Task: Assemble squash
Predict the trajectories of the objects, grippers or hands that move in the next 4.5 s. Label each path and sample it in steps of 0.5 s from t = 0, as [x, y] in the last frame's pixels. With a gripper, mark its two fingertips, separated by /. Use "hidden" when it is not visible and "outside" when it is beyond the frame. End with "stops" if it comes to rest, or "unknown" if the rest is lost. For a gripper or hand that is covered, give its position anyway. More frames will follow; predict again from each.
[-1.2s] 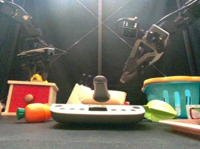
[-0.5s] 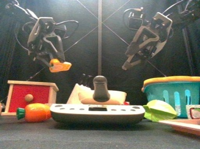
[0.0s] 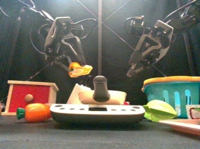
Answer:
orange toy squash half: [79, 70] [89, 80] [92, 86] [92, 85] [94, 85] [96, 86] [97, 87] [97, 89] [98, 90] [98, 90]
left gripper: [71, 72]/[84, 67] [80, 81]/[95, 76] [84, 88]/[97, 82] [84, 86]/[98, 82] [86, 86]/[101, 82] [89, 86]/[105, 84] [90, 87]/[107, 85] [90, 88]/[106, 86] [90, 89]/[108, 87] [89, 89]/[110, 88]
right gripper: [127, 75]/[130, 77] [129, 77]/[132, 79] [130, 78]/[133, 80] [133, 77]/[136, 79] [136, 78]/[140, 80] [139, 80]/[142, 81] stops

